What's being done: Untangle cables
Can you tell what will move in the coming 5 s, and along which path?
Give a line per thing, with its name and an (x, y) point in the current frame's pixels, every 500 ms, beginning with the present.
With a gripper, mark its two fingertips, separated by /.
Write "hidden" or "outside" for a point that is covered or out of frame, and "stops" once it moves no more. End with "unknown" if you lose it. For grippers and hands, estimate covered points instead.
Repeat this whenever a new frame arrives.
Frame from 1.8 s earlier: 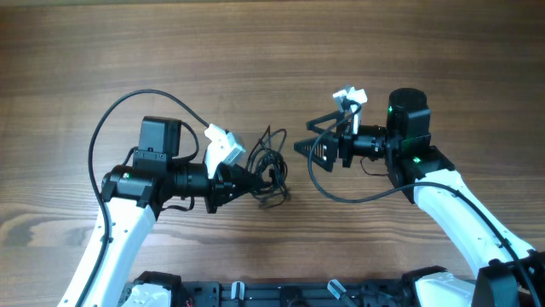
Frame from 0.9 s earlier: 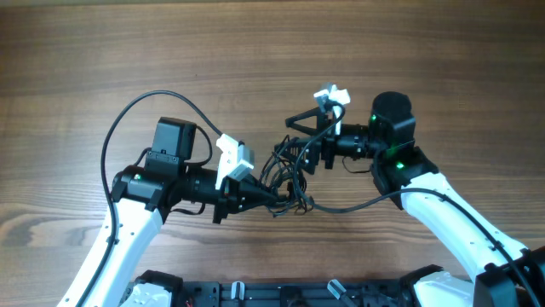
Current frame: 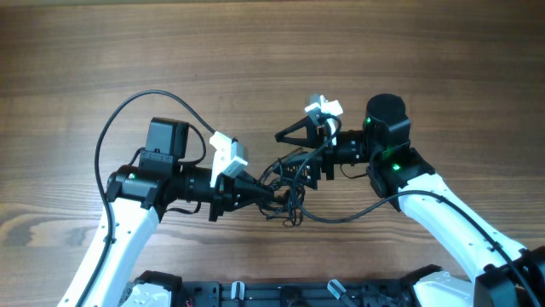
tangled black cables: (284, 189) (285, 182) (310, 167) (346, 145) (337, 149) (335, 151) (334, 152) (332, 153) (333, 155) stops
robot's left gripper: (271, 193)/(271, 193) (278, 203)/(278, 203) (270, 189)/(270, 190) (269, 186)/(270, 193) (278, 149)/(302, 154) (306, 149)/(330, 161) (306, 138)/(328, 151) (317, 139)/(335, 153) (318, 142)/(334, 156) (324, 153)/(324, 154) (320, 158)/(320, 158)
robot's right gripper: (274, 168)/(277, 138) (275, 138)/(292, 126) (323, 124)/(323, 124) (379, 106)/(380, 106) (353, 113)/(353, 113) (352, 116)/(352, 116) (351, 118)/(352, 118) (347, 121)/(347, 121) (345, 121)/(346, 121) (345, 121)/(346, 121) (366, 113)/(366, 113)

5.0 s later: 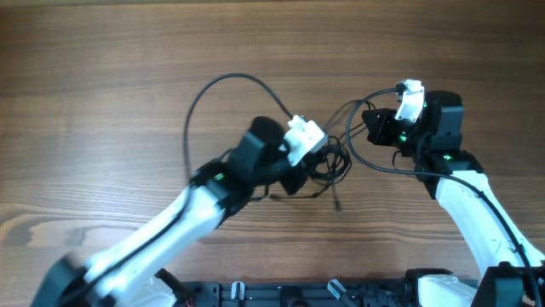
tangled black cables: (330, 158) (315, 183) (313, 175) (301, 150) (300, 139) (316, 146) (330, 155) (322, 151) (301, 139) (284, 129) (275, 123)
robot's left gripper: (320, 158)/(320, 158) (283, 193)/(284, 193) (286, 174)/(286, 174) (269, 135)/(269, 135) (279, 129)/(279, 129) (299, 145)/(299, 145) (316, 154)/(316, 154) (328, 156)/(328, 157) (288, 131)/(288, 131) (258, 112)/(258, 112) (256, 111)/(256, 111)
robot's right gripper: (366, 113)/(366, 113) (381, 124)/(386, 125) (348, 122)/(377, 127) (335, 145)/(350, 136) (321, 166)/(328, 154) (321, 159)/(322, 159) (322, 155)/(322, 155) (322, 143)/(329, 145) (335, 122)/(350, 132) (317, 141)/(332, 154) (266, 136)/(278, 165)

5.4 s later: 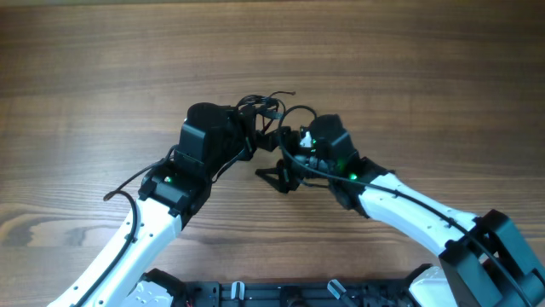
tangled black cables: (268, 119) (255, 111) (255, 111) (255, 112) (251, 109) (241, 100) (233, 93) (244, 105) (268, 117) (267, 116) (275, 142)
robot's left gripper: (253, 109)/(253, 109) (236, 100)/(236, 100) (238, 102)/(238, 102) (230, 104)/(230, 104) (246, 104)/(246, 104) (240, 89)/(240, 89) (207, 74)/(207, 74) (233, 93)/(233, 93) (253, 103)/(253, 103) (250, 100)/(250, 100) (267, 144)/(267, 144)
robot's right gripper: (249, 143)/(257, 171) (255, 152)/(266, 178) (248, 130)/(254, 163) (240, 129)/(246, 163) (238, 130)/(243, 162) (239, 146)/(244, 170) (243, 152)/(257, 184) (278, 123)/(298, 136) (266, 120)/(290, 127) (313, 119)/(337, 145) (327, 112)/(353, 130)

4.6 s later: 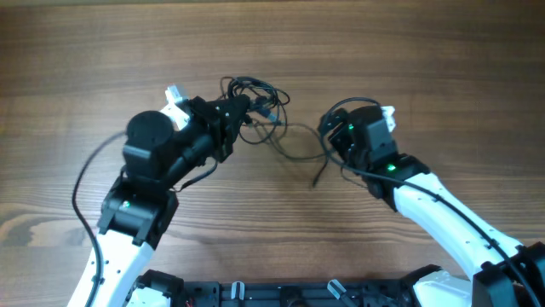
tangled black cables: (266, 115) (278, 148) (279, 153) (278, 162) (278, 158) (274, 154) (276, 152) (285, 143) (247, 159) (238, 148) (251, 145)
robot's left gripper: (247, 100)/(247, 99) (269, 151)/(269, 151) (272, 159)/(272, 159) (272, 163)/(278, 173) (250, 154)/(275, 163) (224, 160)/(254, 141) (240, 158)/(273, 144) (232, 190)/(260, 174) (193, 205)/(219, 183) (209, 181)/(228, 164) (236, 175)/(253, 156)
robot's right gripper: (325, 117)/(348, 145) (314, 117)/(339, 126) (301, 147)/(308, 135) (291, 147)/(291, 147) (294, 136)/(294, 136) (293, 131)/(293, 131) (289, 128)/(289, 128) (325, 89)/(325, 88) (430, 77)/(430, 78) (382, 112)/(394, 125) (298, 162)/(320, 149)

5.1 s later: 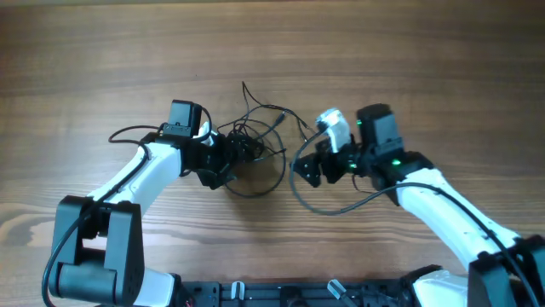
tangled black cables: (253, 145) (251, 144) (235, 129) (222, 136) (229, 155) (239, 164) (246, 166) (249, 166) (254, 168) (205, 169) (215, 166)
robot's left gripper: (236, 176)/(254, 156) (235, 177)/(254, 156) (210, 159)/(230, 130) (196, 121)/(215, 95) (204, 170)/(229, 140) (247, 181)/(267, 186) (239, 168)/(266, 146) (241, 181)/(272, 158) (260, 164)/(270, 158) (187, 183)/(188, 183) (211, 160)/(212, 160)
robot's right gripper: (292, 165)/(316, 146) (276, 155)/(283, 143) (285, 124)/(285, 123) (275, 149)/(275, 149) (294, 153)/(295, 153) (299, 160)/(300, 160) (300, 163)/(301, 163) (300, 162)/(301, 162) (301, 161)/(301, 161) (395, 119)/(396, 119) (388, 127)/(409, 127)

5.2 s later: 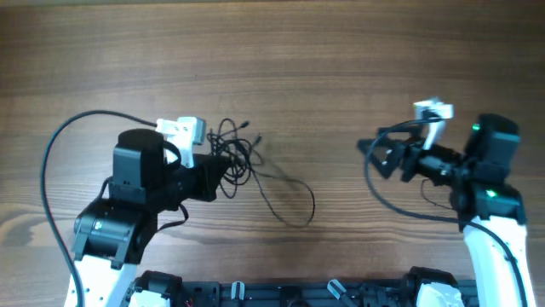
tangled black cables: (245, 165) (241, 165) (240, 171) (247, 160) (247, 160) (247, 161) (247, 162) (248, 163) (257, 171) (274, 177) (288, 179)
robot's left gripper: (227, 160)/(227, 160) (235, 161)/(235, 161) (236, 165)/(236, 165) (204, 174)/(204, 174) (201, 162)/(203, 160) (212, 160)/(241, 152) (213, 187)/(243, 167) (238, 175)/(238, 175) (240, 184)/(240, 184) (261, 197)/(262, 197) (250, 194)/(251, 195)
robot's right gripper: (358, 144)/(376, 132) (283, 184)/(296, 155) (268, 179)/(268, 178) (394, 98)/(395, 98) (439, 113)/(445, 117) (420, 109)/(448, 123) (378, 122)/(405, 132) (359, 130)/(377, 125) (300, 170)/(308, 145) (283, 160)/(284, 157) (367, 132)/(368, 132)

